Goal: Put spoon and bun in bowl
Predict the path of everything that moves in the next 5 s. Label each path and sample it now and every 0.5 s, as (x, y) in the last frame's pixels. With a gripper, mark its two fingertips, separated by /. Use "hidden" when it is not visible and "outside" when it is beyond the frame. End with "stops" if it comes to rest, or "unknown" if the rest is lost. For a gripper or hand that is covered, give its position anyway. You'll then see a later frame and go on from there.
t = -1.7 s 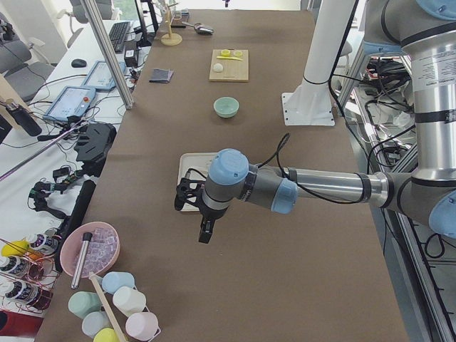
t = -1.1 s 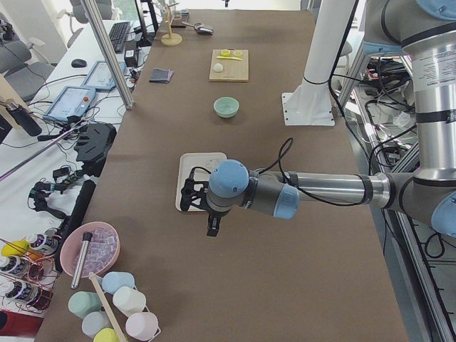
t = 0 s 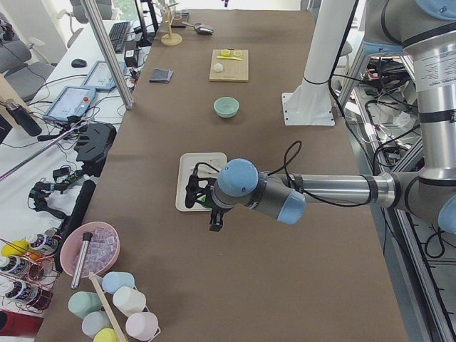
white spoon: (207, 170) (207, 170) (207, 170) (207, 170) (207, 170) (207, 166) (204, 145) (213, 120) (227, 95) (222, 99) (221, 103)
left gripper: (214, 231)/(215, 228) (206, 211)/(207, 208) (198, 191)/(199, 188) (191, 174)/(193, 170) (195, 173)/(196, 170) (197, 169)/(199, 166) (196, 147)/(198, 145) (208, 123)/(210, 121) (224, 98)/(226, 96) (218, 99)/(221, 99) (216, 102)/(219, 102)
right gripper: (226, 7)/(226, 6) (225, 15)/(225, 13) (224, 22)/(224, 20) (223, 30)/(223, 28) (223, 39)/(223, 37) (222, 48)/(223, 46) (221, 49)/(222, 47) (220, 53)/(221, 51) (219, 58)/(219, 56) (218, 62)/(219, 59) (218, 64)/(219, 62)

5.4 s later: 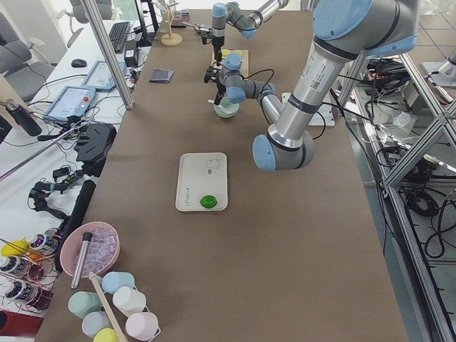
white round bun: (218, 68) (217, 71) (216, 75) (215, 80) (221, 94) (226, 107) stops
left gripper: (215, 105)/(218, 104) (203, 115)/(205, 114) (190, 125)/(193, 123) (179, 135)/(181, 132) (177, 144)/(180, 141) (176, 153)/(178, 150) (171, 167)/(173, 164) (167, 181)/(169, 178) (165, 201)/(167, 198) (181, 223)/(183, 220) (193, 237)/(195, 234)
right gripper: (218, 67)/(219, 64) (217, 71)/(218, 68) (216, 75)/(217, 72) (216, 79)/(216, 77) (219, 87)/(220, 84) (222, 94)/(223, 92) (222, 72)/(223, 70) (222, 44)/(223, 42) (222, 18)/(222, 16) (224, 9)/(224, 8) (225, 6)/(225, 4)

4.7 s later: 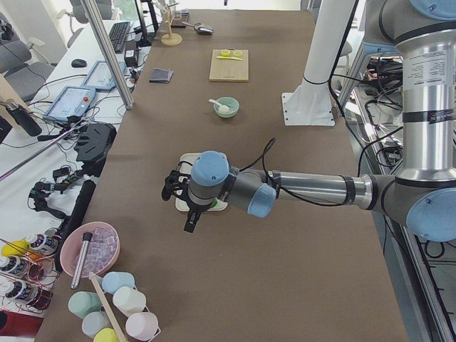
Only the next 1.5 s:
left gripper: (188, 232)/(190, 229) (197, 240)/(198, 237) (206, 248)/(207, 245) (211, 252)/(212, 249)

